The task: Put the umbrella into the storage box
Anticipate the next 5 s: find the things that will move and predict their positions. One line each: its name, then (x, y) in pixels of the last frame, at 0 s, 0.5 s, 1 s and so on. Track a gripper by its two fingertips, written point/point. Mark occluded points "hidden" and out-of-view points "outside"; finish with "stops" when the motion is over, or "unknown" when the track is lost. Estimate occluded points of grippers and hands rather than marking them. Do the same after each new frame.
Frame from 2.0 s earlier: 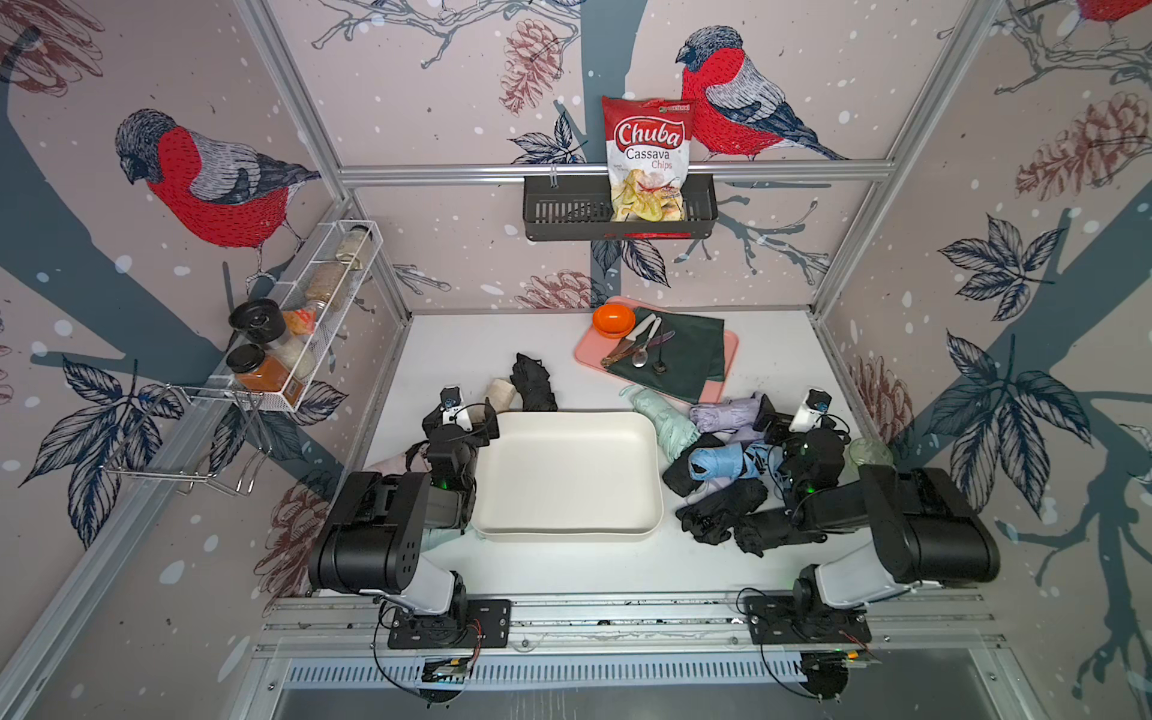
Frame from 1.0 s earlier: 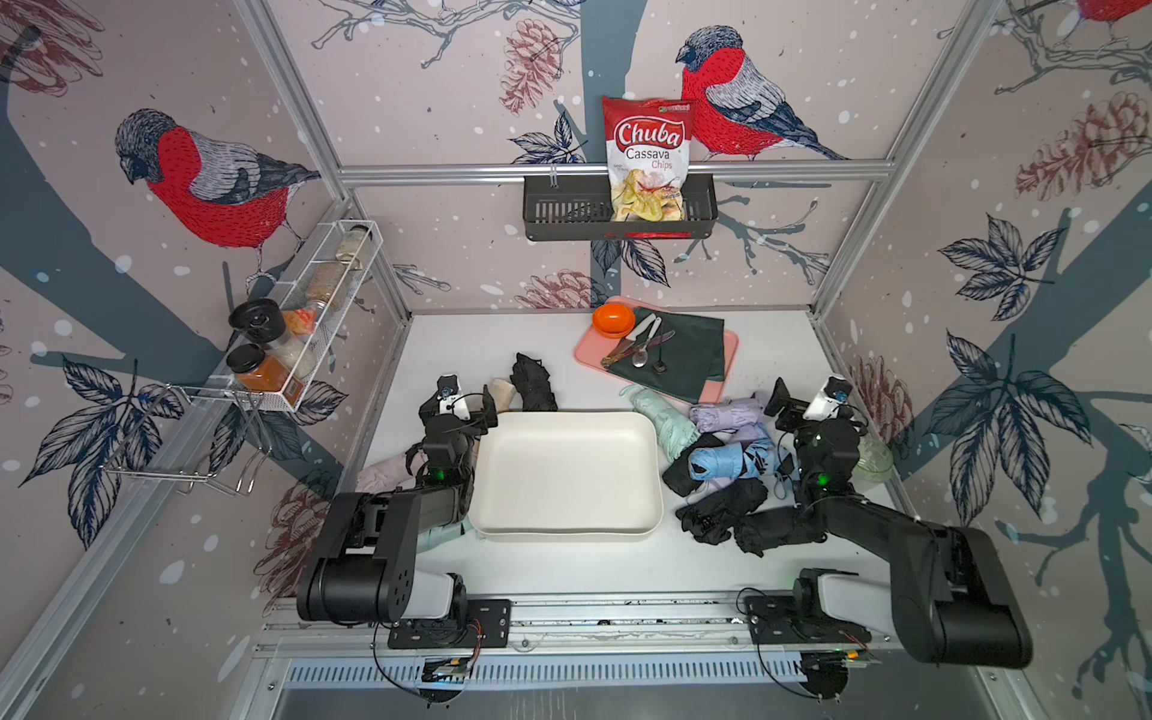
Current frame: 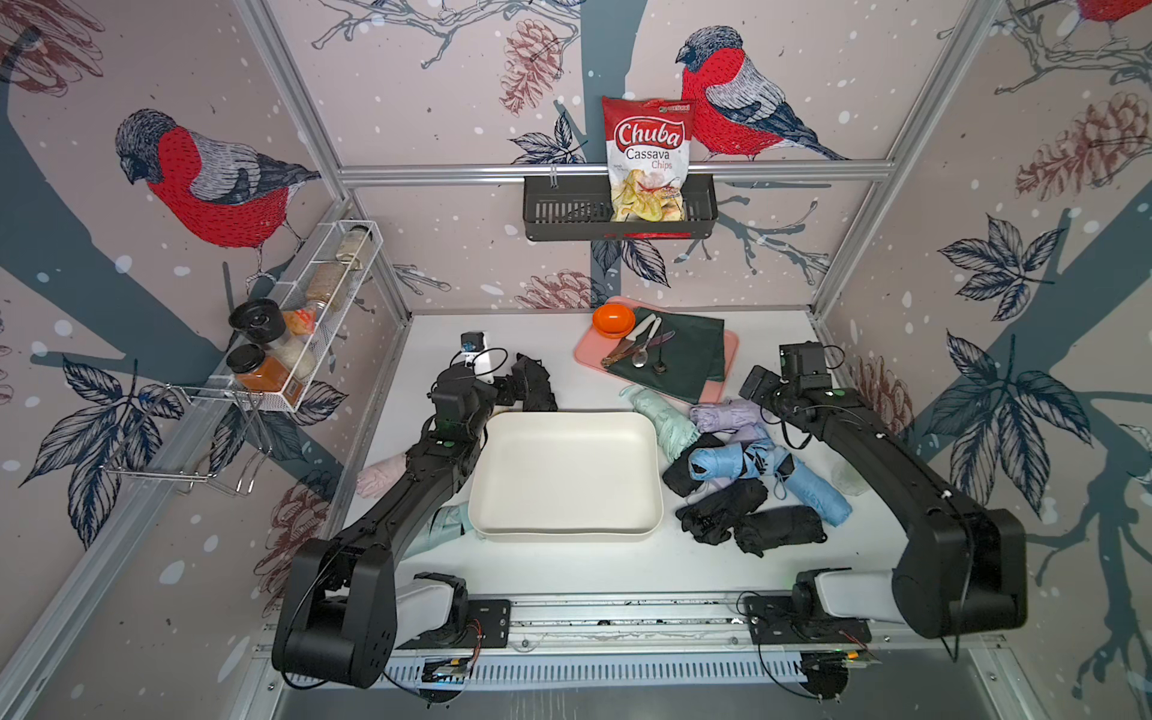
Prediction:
light blue umbrella with dark trim: (734, 463) (734, 463) (734, 463) (737, 460) (741, 454) (735, 416) (641, 386) (603, 421) (610, 455) (627, 464) (641, 466)
robot's left gripper: (484, 357)/(527, 359) (633, 358)/(664, 386) (706, 409)/(725, 448) (721, 433)/(733, 472) (727, 453)/(730, 460) (726, 418)/(732, 428) (634, 393)/(644, 398) (582, 437)/(592, 436) (606, 459)/(616, 457) (618, 468)/(628, 466) (628, 469)/(654, 465)
robot's right gripper: (749, 384)/(790, 406) (767, 395)/(808, 423) (792, 386)/(832, 417) (786, 387)/(825, 418) (783, 388)/(821, 418) (795, 368)/(834, 397) (778, 353)/(819, 379) (737, 379)/(780, 398) (727, 394)/(770, 411) stops

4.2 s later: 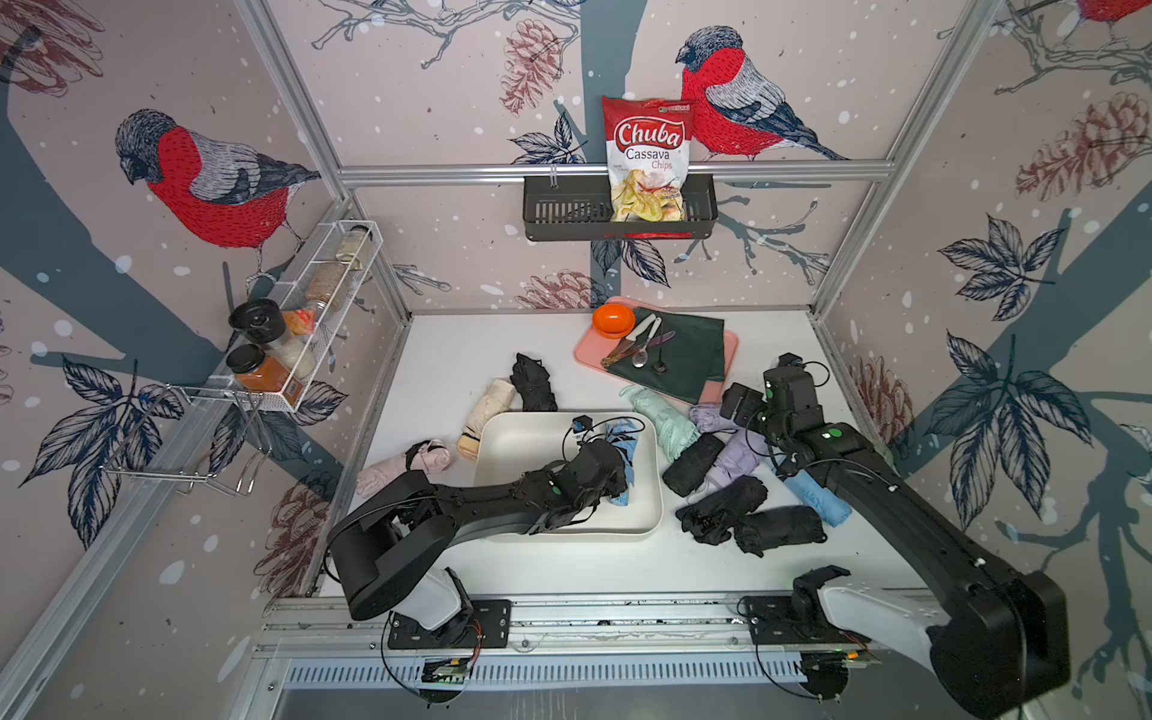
light blue umbrella with dark trim: (619, 463) (633, 465) (647, 466) (654, 464) (648, 463) stops
black folded umbrella: (779, 529) (779, 529) (779, 529) (779, 529) (779, 529) (779, 529) (779, 529) (779, 529) (778, 525) (778, 505) (736, 464)
robot's left gripper: (613, 466)/(622, 464) (625, 468)/(638, 466) (637, 465)/(656, 463) (647, 462)/(658, 462) (631, 460)/(659, 462) (616, 454)/(655, 460) (598, 432)/(640, 438) (585, 421)/(628, 426) (580, 419)/(623, 423) (577, 419)/(620, 420) (567, 420)/(609, 416)
robot's right gripper: (725, 394)/(768, 411) (726, 394)/(769, 411) (717, 399)/(760, 414) (713, 413)/(757, 428) (743, 430)/(787, 453) (757, 444)/(800, 472) (766, 477)/(806, 517) (767, 505)/(797, 545) (759, 513)/(781, 545) (778, 501)/(784, 509) (744, 437)/(757, 445)

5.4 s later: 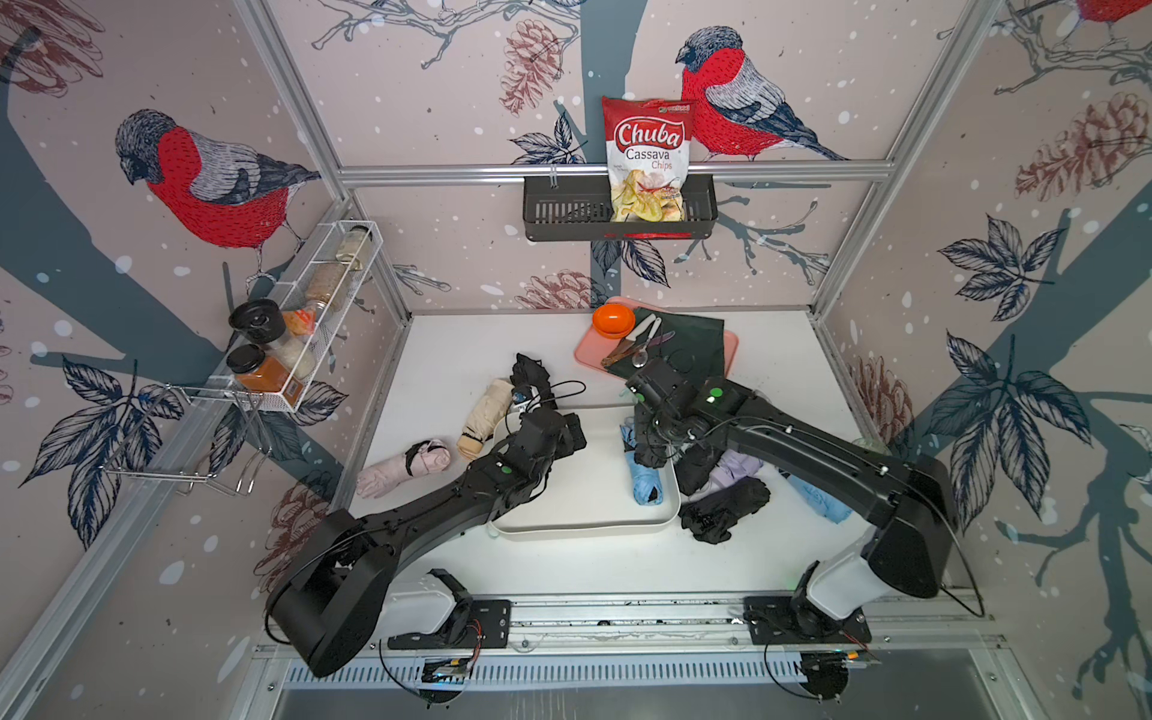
black folded umbrella: (652, 428) (614, 454) (623, 479) stops
robot's left gripper: (536, 431)/(577, 418) (517, 440)/(556, 423) (518, 442)/(558, 425) (540, 446)/(569, 436) (571, 450)/(584, 447) (597, 456)/(605, 455) (604, 454)/(611, 454) (592, 452)/(608, 450) (568, 436)/(594, 432) (556, 429)/(591, 422) (552, 429)/(592, 420)
robot's right gripper: (643, 424)/(656, 424) (605, 456)/(617, 452) (615, 482)/(626, 479) (612, 482)/(634, 477) (613, 464)/(639, 460) (671, 445)/(685, 447) (660, 446)/(670, 448) (663, 437)/(686, 443) (714, 461)/(754, 482) (723, 487)/(763, 515) (723, 491)/(750, 515)

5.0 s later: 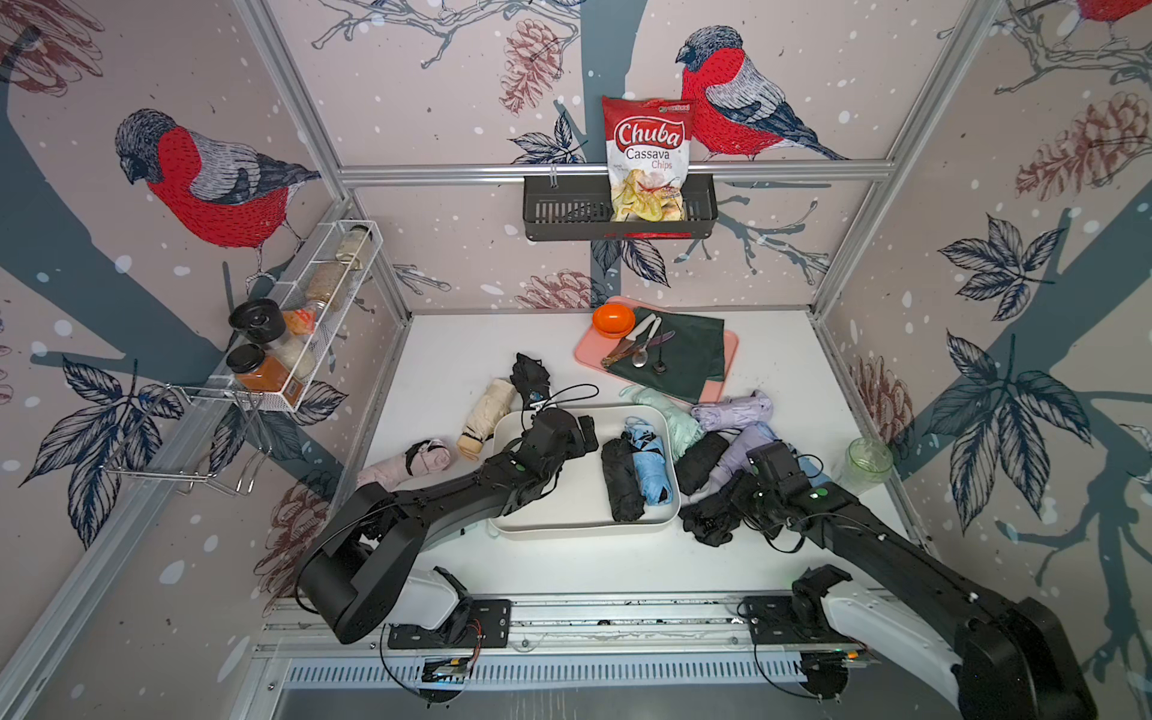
ruffled black umbrella: (724, 508) (737, 499) (710, 458) (641, 435) (598, 451) (590, 473) stops
robot's left gripper: (552, 429)/(592, 420) (549, 428)/(589, 418) (544, 425)/(582, 412) (520, 424)/(556, 406) (506, 431)/(541, 411) (504, 437)/(541, 417) (511, 441)/(547, 423) (516, 442)/(552, 424) (523, 444)/(553, 430) (544, 457)/(574, 447) (558, 460)/(587, 453)
robot's right gripper: (723, 491)/(750, 515) (739, 486)/(751, 495) (716, 432)/(729, 438) (629, 417)/(642, 417) (583, 439)/(596, 437) (578, 462)/(592, 460) (583, 469)/(598, 467) (576, 470)/(603, 467) (579, 461)/(609, 457) (619, 426)/(651, 427) (691, 430)/(723, 441)

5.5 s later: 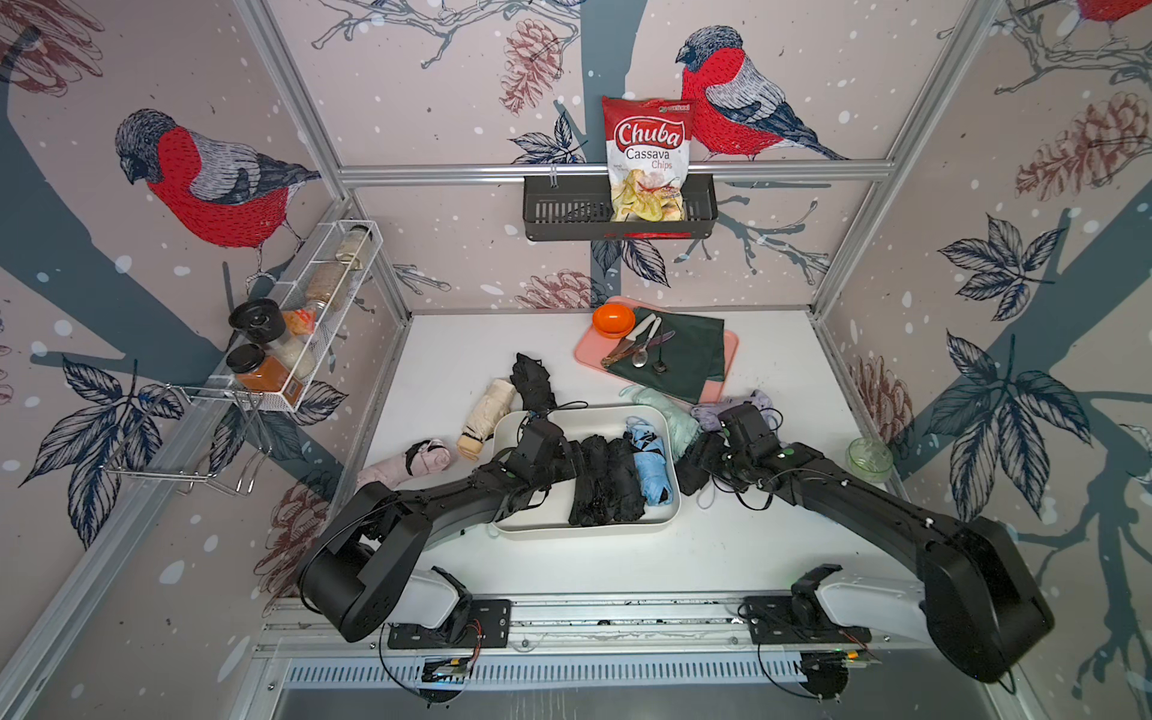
black sleeved umbrella: (700, 463) (700, 463) (698, 463) (705, 463) (706, 463) (707, 463) (707, 461) (679, 439) (615, 447) (563, 457) (563, 466)
robot's left gripper: (559, 460)/(587, 453) (550, 458)/(581, 450) (547, 456)/(579, 448) (546, 455)/(578, 447) (547, 453)/(579, 444) (546, 451)/(579, 443) (542, 449)/(575, 440) (524, 444)/(557, 430) (476, 437)/(517, 417) (467, 448)/(508, 426) (471, 451)/(512, 430)
robot's right gripper: (689, 453)/(717, 469) (682, 456)/(710, 474) (680, 457)/(710, 475) (690, 458)/(721, 474) (691, 452)/(725, 469) (698, 452)/(721, 462) (698, 447)/(717, 454) (667, 420)/(687, 425) (581, 425)/(601, 425) (547, 450)/(566, 446) (549, 460)/(569, 456)

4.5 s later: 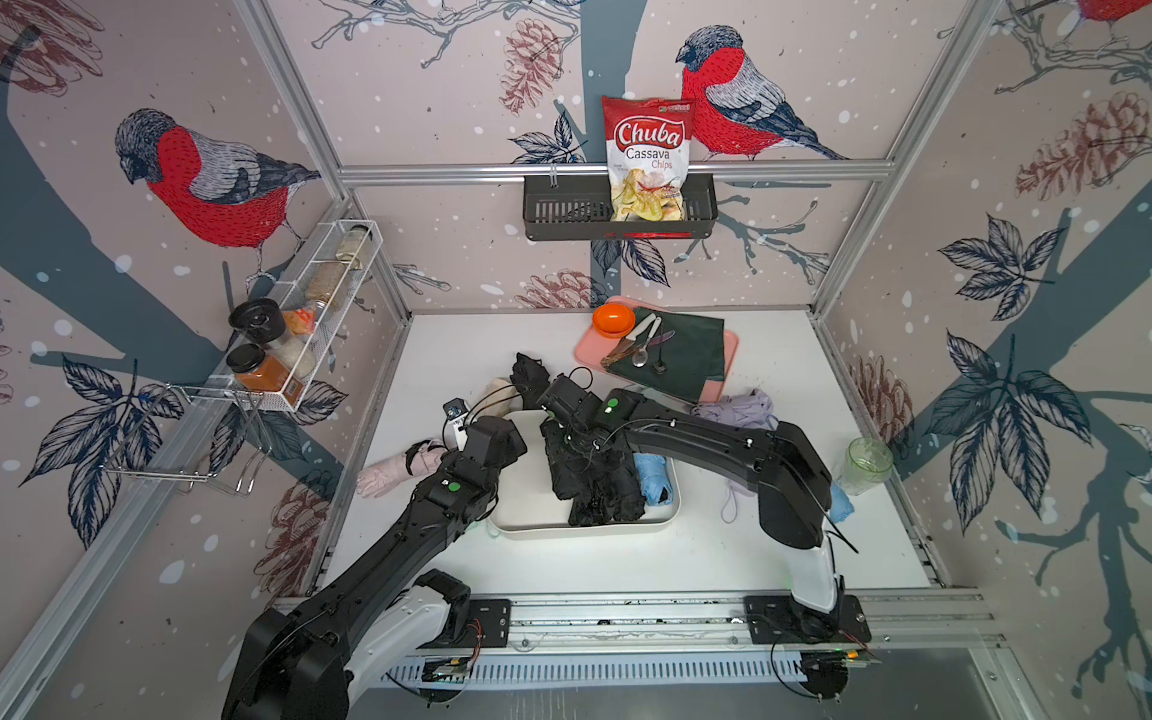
blue sleeved umbrella: (810, 486) (810, 486) (810, 486) (810, 486) (810, 486) (811, 486) (813, 486) (803, 483) (777, 480) (784, 485) (769, 492)
lavender sleeved umbrella: (749, 457) (749, 457) (749, 457) (749, 457) (749, 457) (749, 457) (749, 457) (743, 453) (724, 438) stops
robot's left gripper: (467, 448)/(508, 426) (471, 451)/(511, 430) (480, 454)/(518, 436) (510, 451)/(529, 443) (524, 467)/(541, 460) stops
robot's right gripper: (547, 450)/(566, 446) (549, 460)/(569, 456) (543, 462)/(573, 458) (581, 434)/(609, 432) (694, 413)/(726, 423) (769, 435)/(813, 462) (785, 445)/(827, 475) (767, 445)/(808, 472) (739, 425)/(779, 449) (761, 445)/(801, 471) (745, 456)/(782, 482)

